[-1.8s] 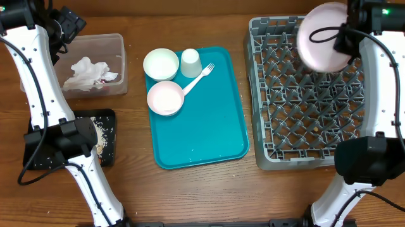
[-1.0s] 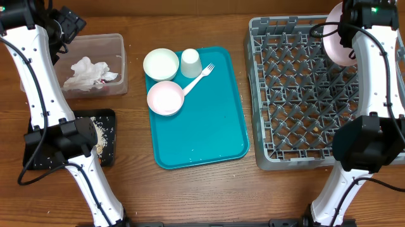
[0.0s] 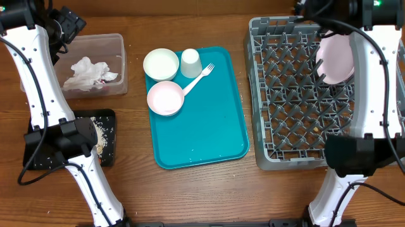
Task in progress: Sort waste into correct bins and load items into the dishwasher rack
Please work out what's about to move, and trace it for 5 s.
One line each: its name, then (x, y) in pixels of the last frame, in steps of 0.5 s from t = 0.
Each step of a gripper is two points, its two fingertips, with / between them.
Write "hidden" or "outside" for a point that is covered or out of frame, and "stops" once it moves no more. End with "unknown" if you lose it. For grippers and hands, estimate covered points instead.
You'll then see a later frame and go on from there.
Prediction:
pink bowl: (165, 98) (165, 98) (172, 99) (189, 100) (207, 101) (247, 93) (294, 82) (341, 72) (350, 77) (350, 88) (350, 98)
robot's right gripper: (289, 6)/(320, 20) (188, 52)/(216, 60) (177, 97)/(193, 98) (182, 104)/(196, 104) (223, 107)/(229, 107) (232, 104)/(232, 104) (331, 47)/(332, 47) (375, 68)/(375, 68) (356, 86)/(356, 86) (383, 95)/(384, 95) (370, 99)/(372, 99)

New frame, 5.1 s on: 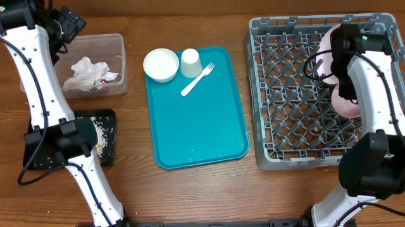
pink plate: (339, 54) (338, 49) (337, 45) (337, 42) stops
pink bowl: (350, 100) (346, 96) (343, 93) hidden (353, 82) (351, 85) (351, 86) (351, 86) (351, 86) (352, 94) (334, 91)
robot's right gripper: (378, 97)/(378, 97) (377, 84)/(378, 84) (364, 97)/(367, 96) (372, 99)/(375, 98) (324, 88)/(354, 96) (336, 75)/(355, 84) (322, 83)/(338, 89) (329, 96)/(330, 96) (330, 86)/(347, 91) (333, 94)/(334, 94) (325, 88)/(325, 88)

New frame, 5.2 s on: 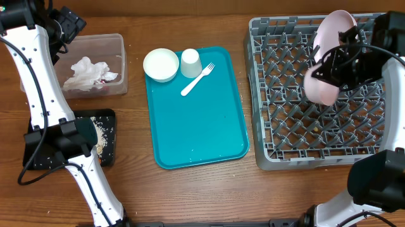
pink bowl: (321, 85) (295, 85) (312, 96) (320, 115) stops
robot's right gripper: (310, 75)/(310, 75) (290, 80)/(290, 80) (319, 87)/(320, 89) (350, 92)/(361, 108) (308, 53)/(334, 73) (213, 21)/(239, 29) (185, 75)/(205, 80) (187, 89)/(206, 93) (209, 89)/(222, 93) (189, 79)/(189, 79) (188, 89)/(188, 89)

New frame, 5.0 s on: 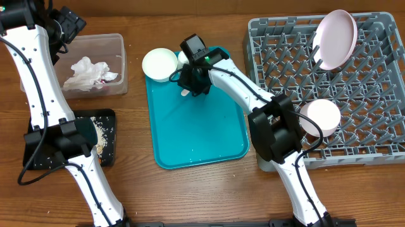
white plastic fork: (198, 79) (208, 79) (218, 79) (228, 78) (228, 78) (227, 79) (222, 81) stops
robot's right gripper: (188, 89)/(188, 89) (216, 95)/(216, 95) (220, 72)/(239, 75) (221, 70)/(240, 70) (216, 78)/(234, 78) (217, 86)/(233, 85) (220, 94)/(225, 93) (220, 97)/(224, 97) (221, 79)/(235, 80) (212, 85)/(227, 86) (220, 84)/(229, 85)

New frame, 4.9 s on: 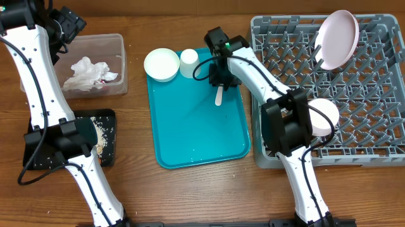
white plastic fork: (221, 84) (219, 84) (235, 71) (265, 51) (277, 49) (263, 76) stops
robot's right gripper: (220, 84)/(229, 85) (220, 88)/(223, 89) (226, 82)/(228, 82) (268, 47)/(268, 48) (274, 48)/(276, 48) (253, 45)/(271, 49) (199, 35)/(227, 38) (178, 42)/(205, 44) (176, 57)/(202, 56) (180, 61)/(207, 58) (185, 58)/(206, 56)

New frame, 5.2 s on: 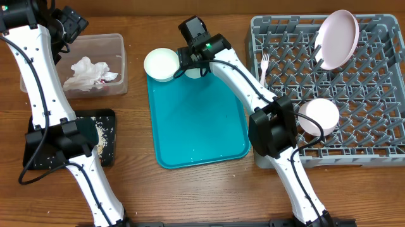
white cup: (193, 64) (245, 46) (297, 29) (301, 42) (306, 55) (308, 64) (306, 68) stops
robot's left gripper: (62, 57)/(82, 30) (62, 57)/(82, 30) (62, 57)/(82, 30) (62, 57)/(82, 30) (62, 57)/(82, 30) (62, 57)/(82, 30) (62, 57)/(82, 30) (66, 55)/(86, 28) (109, 47)/(135, 30) (153, 63)/(180, 61) (170, 79)/(190, 81)
robot's right gripper: (186, 61)/(207, 59) (202, 50)/(220, 49) (294, 18)/(315, 24) (306, 41)/(325, 49) (300, 50)/(319, 59) (303, 50)/(330, 62) (272, 1)/(297, 18) (209, 1)/(234, 14) (226, 4)/(252, 20) (227, 7)/(253, 23) (234, 5)/(262, 21)

